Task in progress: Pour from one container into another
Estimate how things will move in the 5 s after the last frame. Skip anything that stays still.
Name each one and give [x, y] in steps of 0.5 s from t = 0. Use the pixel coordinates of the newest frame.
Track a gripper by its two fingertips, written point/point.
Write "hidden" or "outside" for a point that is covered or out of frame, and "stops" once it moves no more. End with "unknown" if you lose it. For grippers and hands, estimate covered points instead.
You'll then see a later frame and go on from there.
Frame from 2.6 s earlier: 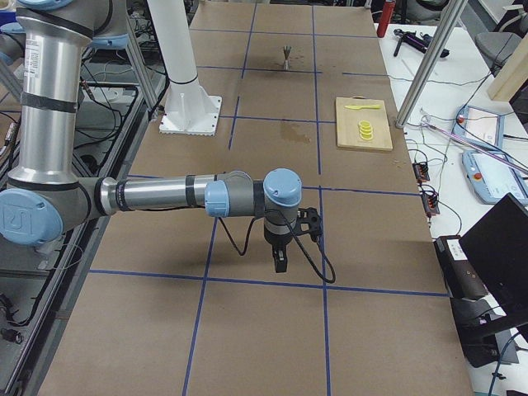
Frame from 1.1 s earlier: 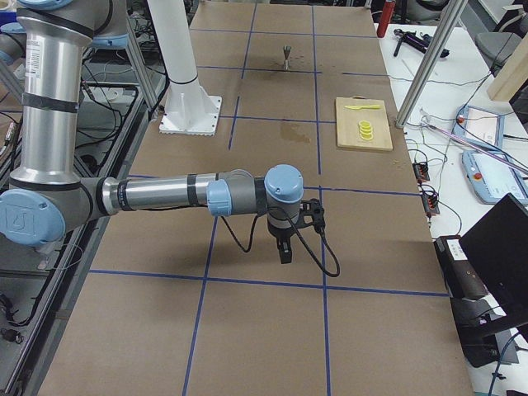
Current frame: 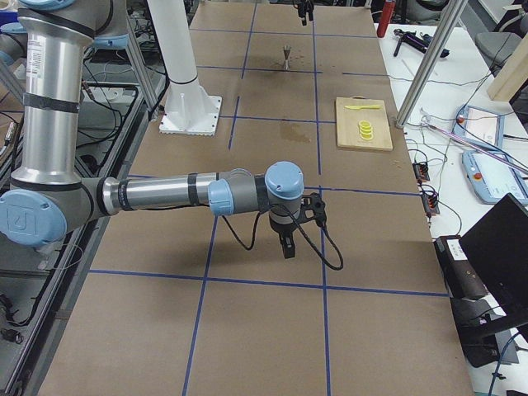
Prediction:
robot's left gripper: [310, 22]/[304, 26] [310, 22]/[304, 27] [301, 32]/[298, 39] [289, 32]/[288, 38] [284, 36]/[282, 43] [284, 42]/[283, 50] [285, 46]/[285, 55] [286, 52]/[285, 61] [286, 56]/[285, 64] stops
robot's right gripper: [281, 226]/[287, 253] [281, 220]/[287, 247] [281, 219]/[287, 246] stops

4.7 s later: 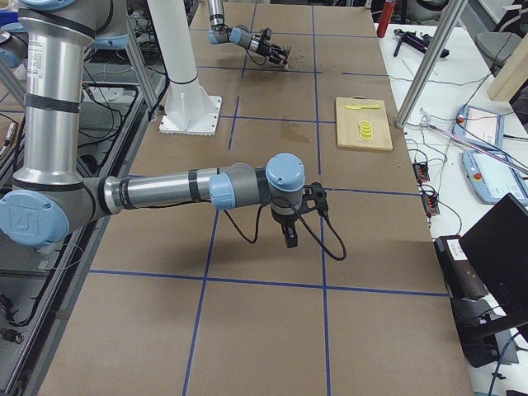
steel jigger: [286, 58] [286, 58] [286, 58] [287, 55] [289, 56] [291, 61] [291, 70] [291, 78] [292, 87] [293, 95] [293, 96]
robot's left gripper: [288, 56]/[287, 64] [289, 56]/[289, 62] [290, 58]/[290, 62] [291, 58]/[291, 60] [293, 55]/[293, 57] [295, 64]/[295, 66] [294, 73]/[293, 75] [295, 79]/[294, 81] [298, 94]/[296, 96] [298, 100]/[295, 102] [298, 101]/[295, 103]
robot's right gripper: [283, 215]/[290, 242] [283, 215]/[290, 242] [283, 215]/[290, 242] [283, 215]/[290, 241] [286, 211]/[294, 237] [294, 183]/[303, 207] [290, 160]/[298, 182] [283, 151]/[288, 172] [280, 153]/[283, 173] [275, 155]/[276, 173] [273, 163]/[273, 180]

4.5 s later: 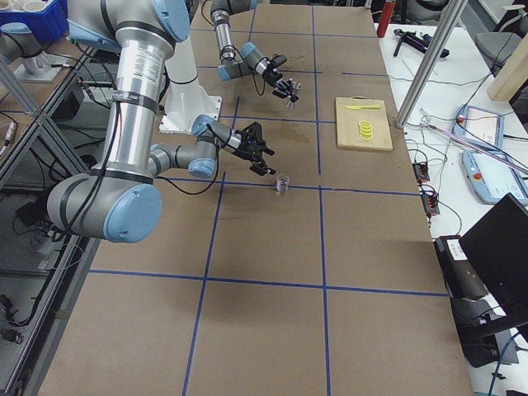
small clear glass cup: [282, 184] [282, 184] [282, 184] [282, 184] [282, 184] [282, 184] [282, 184] [282, 184] [285, 177] [291, 167] [295, 143]
robot's right gripper: [274, 156]/[275, 173] [273, 164]/[273, 180] [274, 168]/[274, 184] [275, 173]/[275, 189] [279, 176]/[279, 191] [283, 180]/[282, 195] [284, 179]/[284, 194] [286, 179]/[285, 192] [287, 181]/[287, 190] [295, 167]/[295, 176] [300, 144]/[302, 152]

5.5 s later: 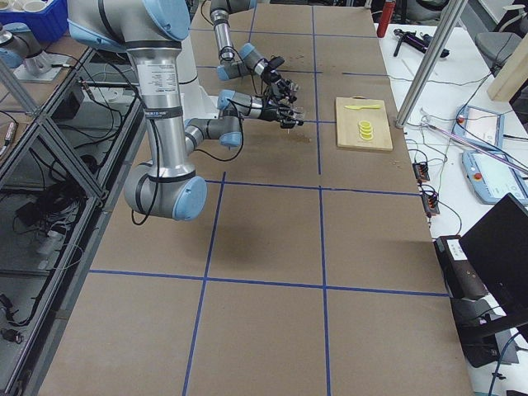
small clear glass cup: [299, 116] [297, 106] [295, 96] [293, 87] [293, 84] [294, 82] [294, 80] [296, 80] stops
robot's right gripper: [301, 116]/[303, 124] [299, 100]/[302, 106] [297, 93]/[300, 98] [294, 89]/[297, 94] [291, 87]/[294, 91] [292, 88]/[295, 90] [294, 86]/[298, 86] [296, 87]/[301, 86] stops

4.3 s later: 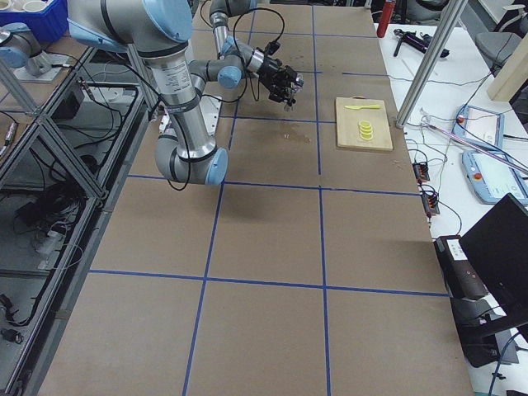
steel jigger: [290, 98] [290, 98] [290, 98] [290, 98] [290, 98] [290, 98] [290, 98] [290, 98] [290, 96] [290, 91] [290, 80]
small clear glass cup: [298, 80] [298, 80] [299, 79] [300, 77] [300, 75] [300, 74] [300, 75] [300, 75] [299, 77] [297, 82] [294, 100]
robot's left gripper: [295, 104]/[292, 106] [295, 103]/[292, 106] [294, 104]/[292, 106] [294, 104]/[291, 106] [294, 104]/[291, 106] [294, 104]/[291, 106] [294, 104]/[291, 106] [294, 104]/[291, 106] [294, 103]/[291, 106] [296, 99]/[293, 101] [294, 87]/[292, 90]
robot's right gripper: [298, 89]/[303, 86] [298, 88]/[303, 84] [298, 86]/[304, 81] [299, 86]/[305, 79] [299, 84]/[305, 77] [300, 84]/[306, 77] [300, 84]/[306, 76] [300, 84]/[306, 76] [301, 83]/[306, 78] [299, 84]/[303, 85] [295, 102]/[298, 107]

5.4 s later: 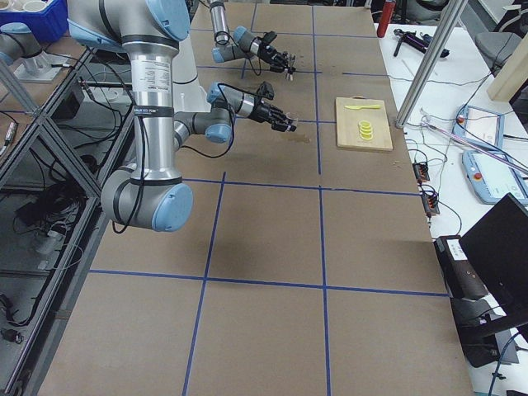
steel jigger: [290, 68] [287, 49] [283, 46] [280, 46] [277, 49] [276, 53] stops
robot's left gripper: [295, 72]/[293, 74] [291, 52]/[290, 54] [288, 45]/[287, 47] [284, 46]/[283, 48] [281, 51]/[280, 53] [280, 56]/[279, 58] stops

